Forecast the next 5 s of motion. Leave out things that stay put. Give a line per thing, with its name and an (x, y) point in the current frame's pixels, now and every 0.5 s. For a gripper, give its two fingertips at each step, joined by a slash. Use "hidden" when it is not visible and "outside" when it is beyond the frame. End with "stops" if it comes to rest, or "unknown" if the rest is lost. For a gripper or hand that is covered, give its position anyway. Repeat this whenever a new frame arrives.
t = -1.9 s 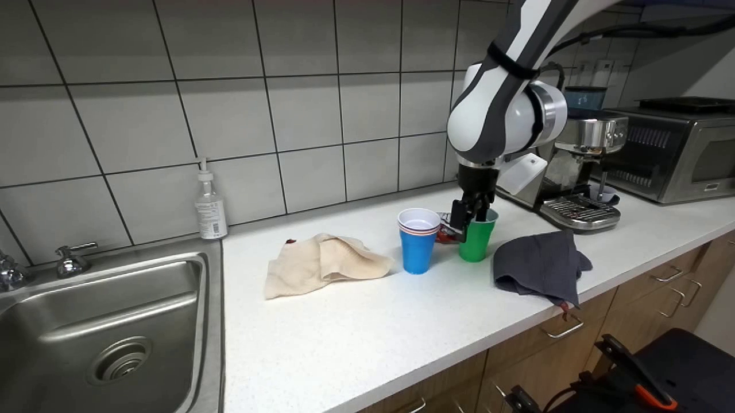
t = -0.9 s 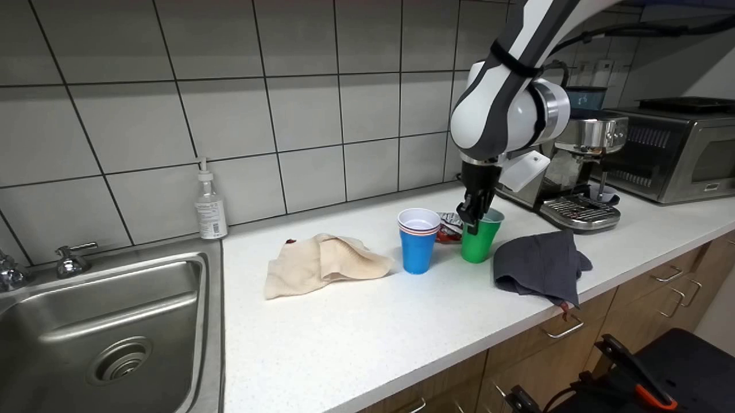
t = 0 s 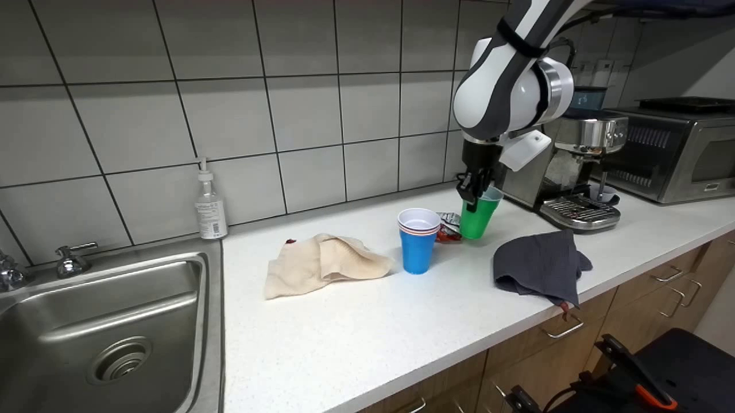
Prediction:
green plastic cup: (479, 212) (477, 191) (473, 170) (467, 162) (461, 162) (455, 166) (449, 170) (443, 174) (436, 181) (430, 187) (426, 192)
gripper: (472, 211)/(472, 211) (469, 189)/(469, 190) (467, 167)/(466, 168) (461, 159)/(460, 159) (454, 157)/(453, 157) (449, 157)/(448, 158) (442, 161)/(442, 161) (437, 170)/(436, 170) (430, 178)/(429, 179) (423, 182)/(423, 183) (420, 188)/(419, 189)

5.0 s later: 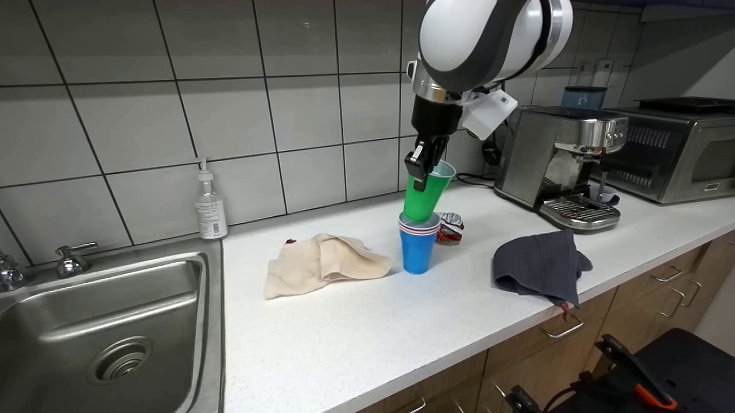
green plastic cup: (426, 192) (424, 199) (423, 211) (421, 223) (420, 233) stops
gripper: (420, 188)/(419, 189) (416, 195)/(416, 196) (418, 203)/(417, 204) (419, 207)/(418, 208) (425, 200)/(413, 213) (431, 192)/(409, 214) (445, 195)/(423, 214) (466, 189)/(444, 206) (484, 184)/(464, 200) (499, 178)/(481, 192) (509, 176)/(492, 190)

